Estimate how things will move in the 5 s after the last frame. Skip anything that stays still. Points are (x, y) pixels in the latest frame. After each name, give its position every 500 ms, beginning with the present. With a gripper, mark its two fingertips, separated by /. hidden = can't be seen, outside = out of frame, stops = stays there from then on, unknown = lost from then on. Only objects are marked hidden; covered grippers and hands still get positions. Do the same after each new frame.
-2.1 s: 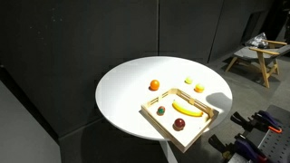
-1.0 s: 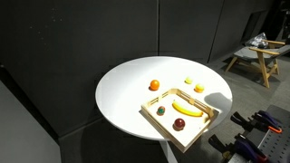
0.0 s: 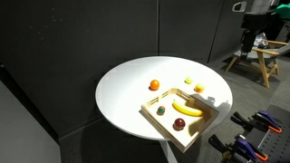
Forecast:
gripper: (245, 52)/(244, 60) (232, 60)/(226, 66) (224, 62)/(216, 67) (217, 66)/(210, 70) (215, 70)/(207, 75) (213, 70)/(205, 75) (213, 70)/(205, 75) (213, 73)/(205, 78) (210, 74)/(202, 79) (209, 76)/(201, 81) (208, 79)/(200, 84)

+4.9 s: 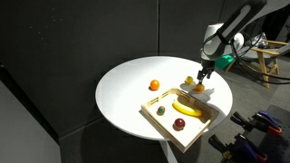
gripper: (208, 78)/(201, 83) (205, 79)/(198, 84) (204, 81)/(197, 86) (205, 82)/(198, 88) (204, 85)/(199, 88) (204, 84)/(199, 88) (205, 80)/(201, 84) (204, 79)/(199, 83) (202, 82)/(197, 87) (200, 84)/(195, 90) (197, 86)/(192, 92)

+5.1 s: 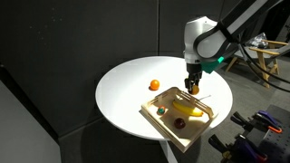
yellow-orange round fruit: (193, 90) (193, 91) (192, 92) (191, 92) (189, 93) (186, 97) (182, 99) (178, 100) (176, 102) (174, 104) (179, 109)
gripper: (197, 86)/(192, 92) (196, 88)/(190, 93) (196, 88)/(190, 94) (196, 89)/(190, 94) (193, 89)/(187, 94) (189, 92)/(184, 98) (185, 95)/(180, 101) (180, 95)/(175, 102) (179, 97)/(174, 104) (178, 99)/(173, 106) (177, 97)/(171, 107)

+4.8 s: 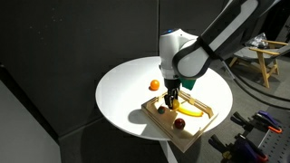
yellow-orange round fruit: (174, 105) (187, 116) (197, 117) (203, 117) stops
gripper: (177, 99)/(172, 107) (177, 96)/(171, 107) (179, 94)/(172, 104) (181, 91)/(172, 100) (184, 89)/(174, 97) (189, 89)/(179, 96) (190, 91)/(180, 99) (190, 92)/(180, 100) (190, 92)/(180, 100) (187, 92)/(178, 100) (186, 94)/(177, 102)

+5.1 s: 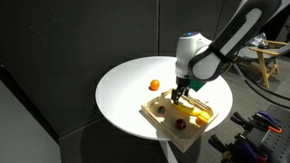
yellow-orange round fruit: (203, 117) (203, 117) (203, 117) (203, 117) (203, 117) (203, 117) (203, 117) (200, 118) (193, 118) (189, 117) (193, 118)
gripper: (186, 95)/(177, 103) (187, 97)/(177, 105) (187, 98)/(177, 106) (187, 99)/(177, 106) (187, 99)/(178, 107) (188, 100)/(178, 107) (188, 100)/(179, 108) (185, 104)/(181, 108) (184, 104)/(180, 108) (182, 103)/(178, 107) (183, 101)/(179, 105)

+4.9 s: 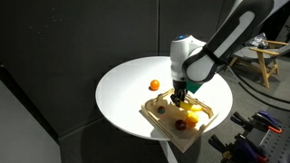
yellow-orange round fruit: (192, 118) (199, 118) stops
yellow banana: (187, 105) (185, 100) (188, 95) (193, 87) (196, 82) (200, 76) (203, 72) (201, 76) (199, 79) (199, 83) (197, 87)
gripper: (183, 101)/(179, 105) (181, 95)/(177, 99) (183, 90)/(179, 94) (188, 83)/(183, 86) (194, 75)/(189, 77) (198, 69)/(193, 71) (200, 68)/(194, 70) (198, 72)/(193, 73) (196, 76)/(191, 78) (196, 79)/(192, 81) (195, 82)/(192, 84)

